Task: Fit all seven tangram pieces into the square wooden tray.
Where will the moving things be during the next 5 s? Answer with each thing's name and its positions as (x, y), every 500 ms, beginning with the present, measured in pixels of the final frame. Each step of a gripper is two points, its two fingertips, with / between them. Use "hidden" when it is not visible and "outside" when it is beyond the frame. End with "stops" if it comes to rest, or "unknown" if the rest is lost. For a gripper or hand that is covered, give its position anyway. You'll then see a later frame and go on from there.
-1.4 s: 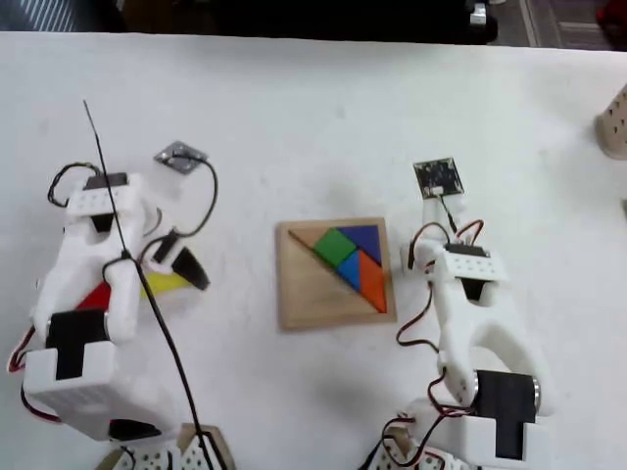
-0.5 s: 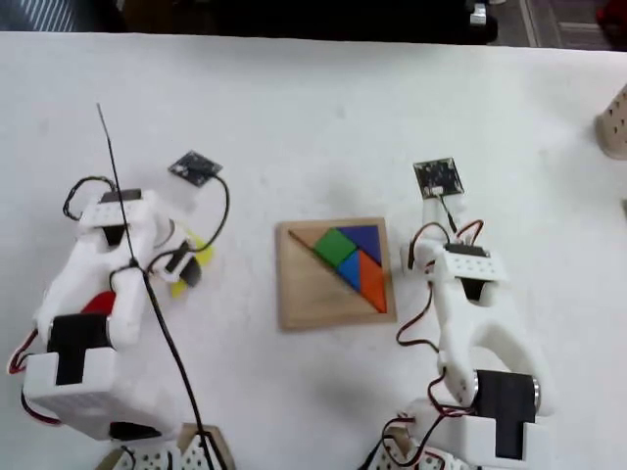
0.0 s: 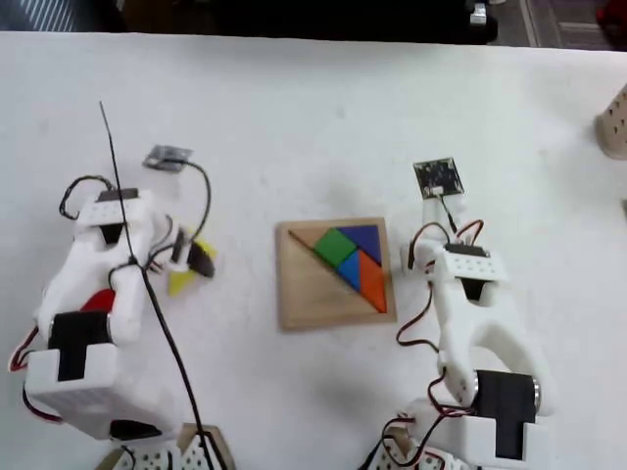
yellow triangle piece: (186, 253) (184, 252) (181, 251) (180, 251) (178, 252) (176, 255) stops
left gripper: (157, 260)/(213, 275) (153, 257)/(213, 263) (149, 254)/(213, 251) (147, 253)/(211, 247) (147, 253)/(209, 247) (148, 250)/(205, 246) (148, 249)/(204, 248) (142, 249)/(212, 263) (144, 249)/(213, 273) (150, 251)/(208, 278) (155, 251)/(204, 283)

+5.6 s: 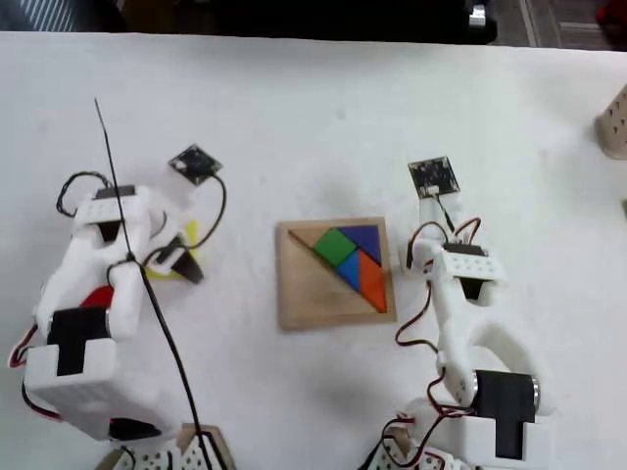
yellow triangle piece: (173, 258) (174, 258) (173, 256) (171, 252) (173, 257) (179, 263) (186, 266) stops
left gripper: (157, 251)/(200, 282) (160, 250)/(200, 281) (159, 250)/(200, 279) (155, 248)/(195, 268) (154, 252)/(195, 268) (158, 257)/(200, 275) (165, 258)/(206, 279) (165, 260)/(236, 273) (165, 262)/(230, 274) (166, 264)/(225, 275) (167, 264)/(219, 273)

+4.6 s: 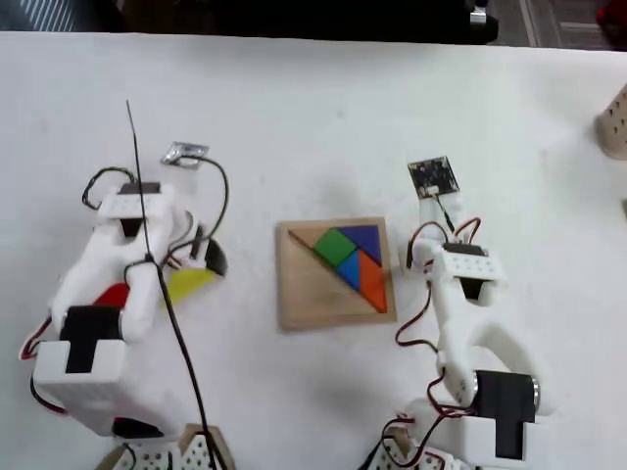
yellow triangle piece: (187, 267) (187, 269) (187, 271) (185, 272) (159, 276) (157, 276) (158, 272) (163, 263) stops
left gripper: (167, 264)/(223, 275) (167, 264)/(217, 272) (167, 263)/(212, 271) (168, 261)/(210, 274) (131, 258)/(174, 254) (130, 268)/(183, 267) (133, 281)/(193, 288) (137, 279)/(184, 290) (137, 277)/(196, 277) (139, 272)/(203, 265) (141, 268)/(200, 258)

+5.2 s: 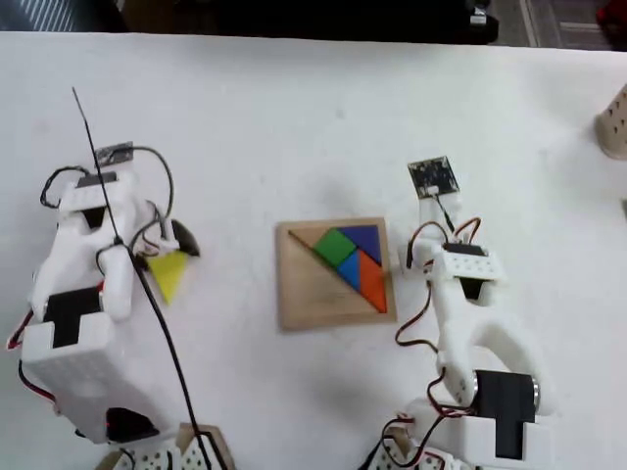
yellow triangle piece: (164, 259) (163, 259) (153, 238) (143, 217) (136, 199) (136, 198) (143, 194) (217, 220) (285, 263) (300, 276) (308, 280)
left gripper: (141, 267)/(199, 256) (141, 267)/(196, 257) (131, 249)/(177, 241) (121, 232)/(158, 226) (114, 217)/(143, 213) (115, 215)/(143, 211) (123, 210)/(151, 207) (201, 230)/(228, 237) (270, 269)/(293, 286) (282, 283)/(305, 305) (275, 284)/(301, 307)

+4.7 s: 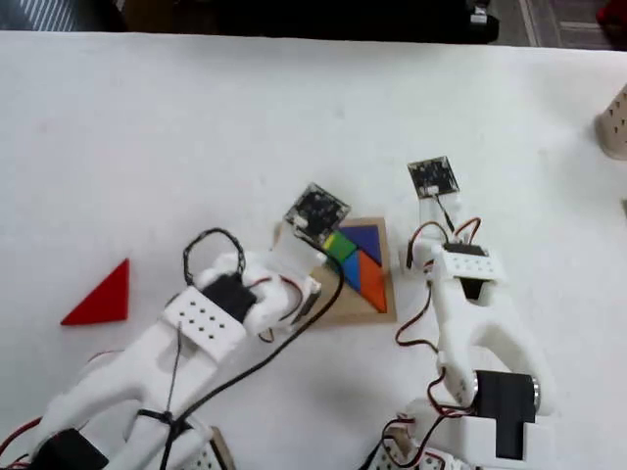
yellow triangle piece: (300, 273) (313, 285) (327, 297) (330, 298) (331, 295) (327, 290) (329, 291) (336, 297) stops
left gripper: (280, 282)/(306, 305) (272, 285)/(298, 308) (264, 287)/(291, 310) (276, 306)/(297, 328) (294, 311)/(309, 331) (299, 305)/(313, 324) (299, 301)/(314, 320) (300, 298)/(316, 317) (290, 291)/(308, 310) (264, 280)/(284, 296) (237, 268)/(261, 282)

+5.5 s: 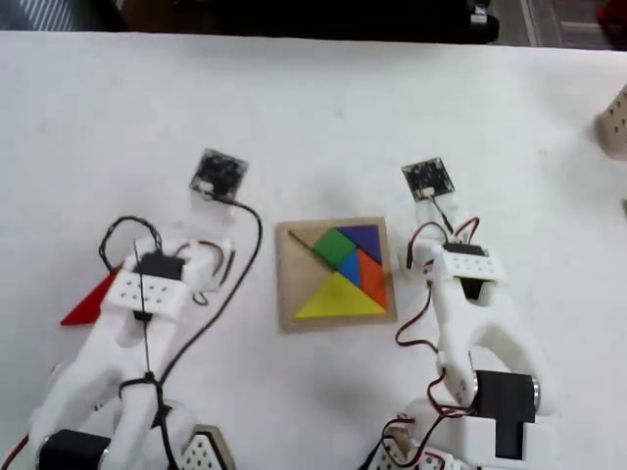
left gripper: (192, 267)/(218, 276) (152, 269)/(179, 274) (99, 286)/(136, 282) (78, 305)/(119, 299) (80, 308)/(139, 329) (82, 306)/(140, 330) (83, 301)/(141, 327) (85, 293)/(143, 318) (88, 286)/(144, 311) (92, 284)/(142, 312) (80, 295)/(126, 332)
right gripper: (439, 257)/(423, 259) (440, 265)/(424, 268) (439, 287)/(423, 290) stops

